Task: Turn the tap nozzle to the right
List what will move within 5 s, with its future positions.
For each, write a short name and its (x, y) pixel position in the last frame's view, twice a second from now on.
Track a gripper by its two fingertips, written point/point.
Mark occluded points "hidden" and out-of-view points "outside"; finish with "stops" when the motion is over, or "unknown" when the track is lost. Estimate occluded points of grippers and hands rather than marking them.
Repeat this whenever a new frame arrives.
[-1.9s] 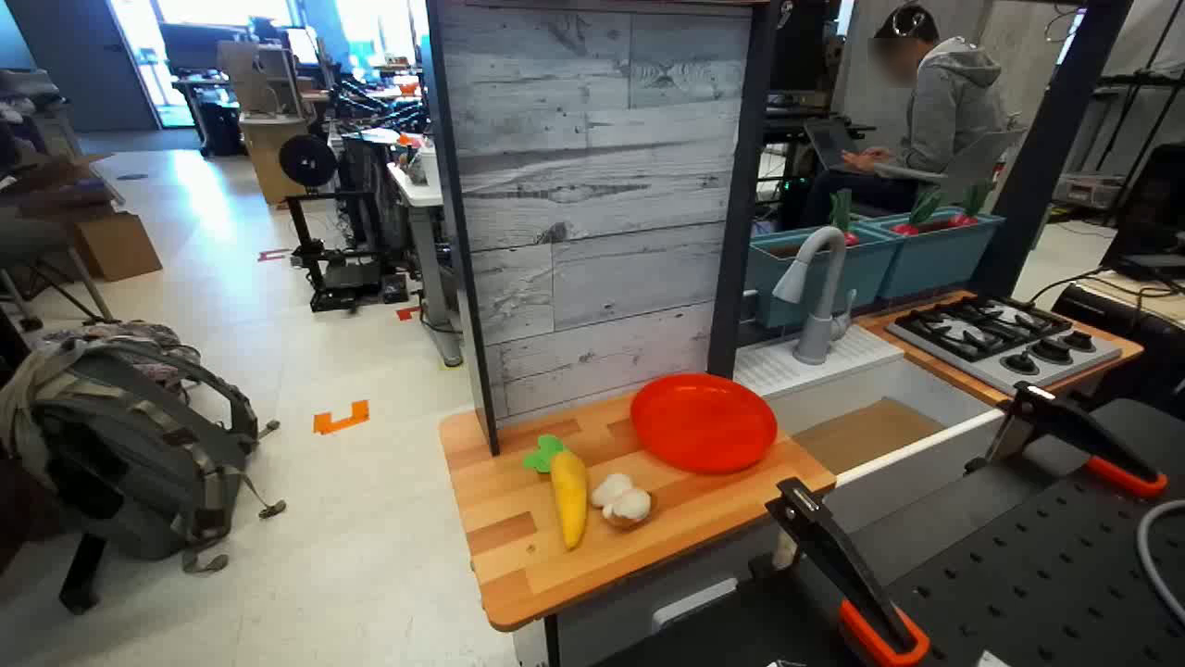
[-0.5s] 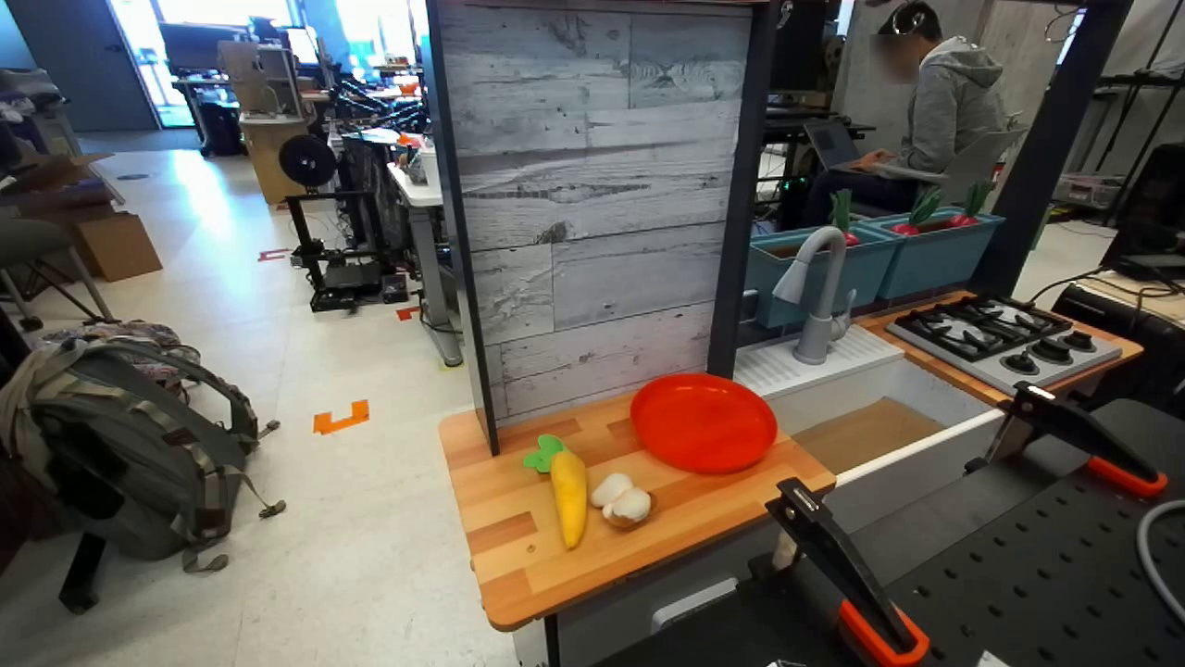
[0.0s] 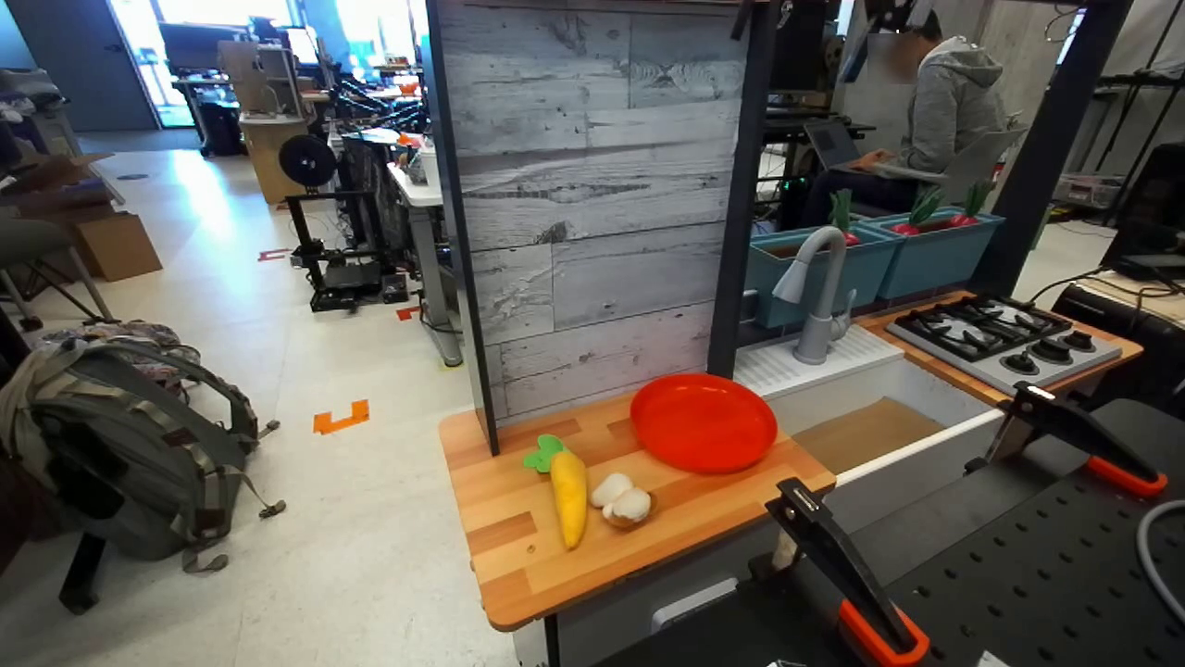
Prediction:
gripper: (842, 82)/(740, 47) (825, 150)/(741, 119) (837, 190)/(762, 160) (847, 218)/(775, 191) (855, 237)/(787, 210) (846, 253)/(782, 224) (845, 263)/(782, 235) (828, 266)/(786, 246) (813, 265)/(798, 257) (818, 265)/(803, 258) (825, 265)/(810, 258)

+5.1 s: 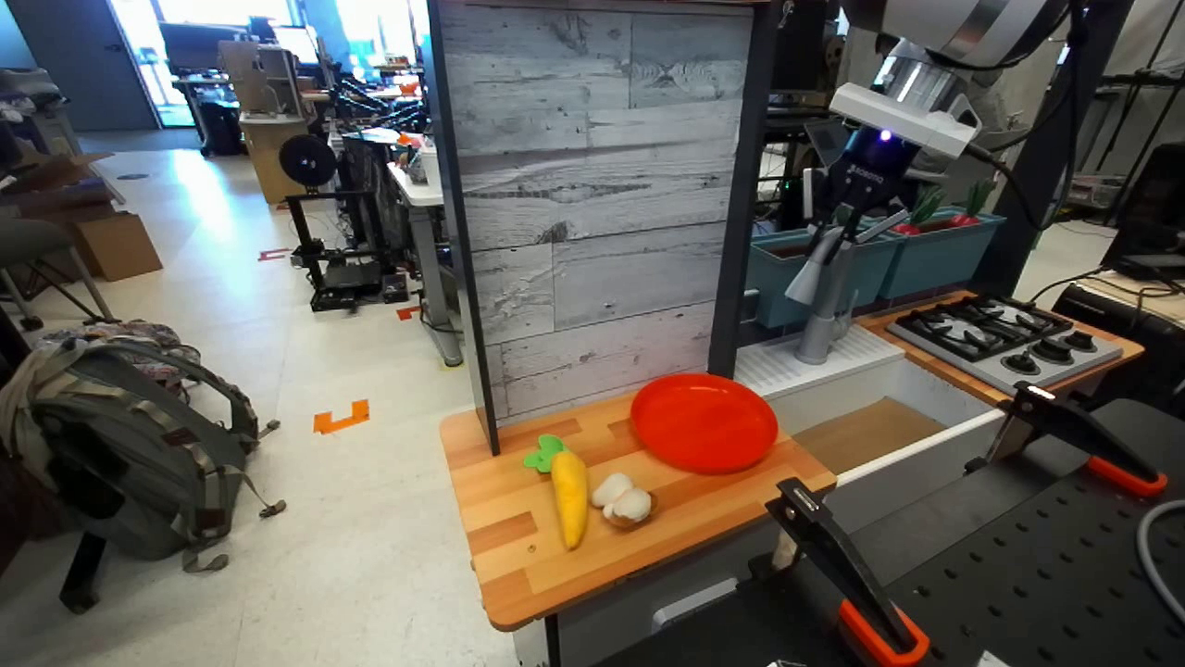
grey toy tap nozzle: (817, 285) (818, 285) (818, 285) (820, 285) (822, 287) (828, 289) (836, 291) stops
gripper: (826, 265)/(810, 258) (834, 267)/(813, 258) (872, 281)/(814, 258) (879, 278)/(816, 258) (846, 267)/(818, 258) (849, 268)/(831, 263) (861, 269)/(843, 266) (879, 271)/(854, 268) (923, 277)/(859, 270) (931, 279)/(858, 270) (942, 261)/(869, 244)

